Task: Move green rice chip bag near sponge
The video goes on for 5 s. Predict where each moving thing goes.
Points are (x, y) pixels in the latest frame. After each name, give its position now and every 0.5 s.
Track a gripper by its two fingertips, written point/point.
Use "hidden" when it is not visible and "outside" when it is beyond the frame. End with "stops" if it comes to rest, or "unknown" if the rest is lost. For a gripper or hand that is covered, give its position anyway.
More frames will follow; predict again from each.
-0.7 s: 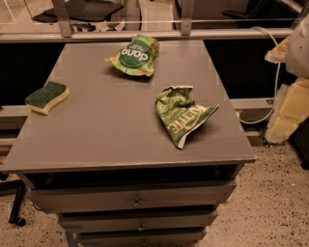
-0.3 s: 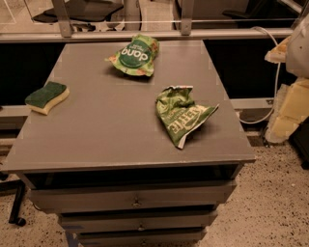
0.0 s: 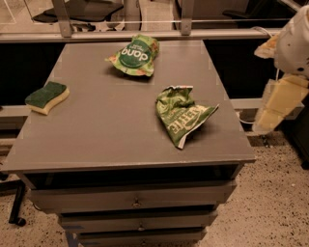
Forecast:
green Dang rice chip bag: (136, 56) (136, 56) (136, 56) (136, 56) (136, 56) (136, 56) (136, 56) (136, 56) (136, 55) (136, 53) (138, 50)
robot gripper with yellow fingers: (260, 131)/(255, 126) (220, 107)/(216, 102) (187, 86)/(183, 82) (167, 74)/(163, 70) (155, 68)/(152, 64) (141, 61)/(138, 56) (132, 57)/(131, 53) (125, 55)/(126, 50) (126, 53)/(127, 49) (130, 52)/(131, 49) (132, 52)/(133, 49)

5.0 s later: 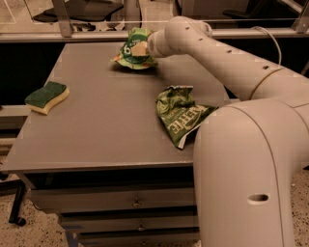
green Dang rice chip bag: (138, 50) (137, 47) (129, 36) (118, 26) (109, 30) (102, 46) (95, 58) (90, 66) (88, 70) (87, 73) (85, 74)
robot gripper with yellow fingers: (132, 52)/(133, 49) (131, 49)/(132, 47) (123, 37)/(125, 35) (113, 27)/(114, 26) (102, 31)/(103, 29) (97, 46)/(98, 44) (90, 58)/(91, 56) (86, 65)/(87, 63) (84, 68)/(85, 66) (82, 71)/(84, 67) (77, 78)/(80, 69)

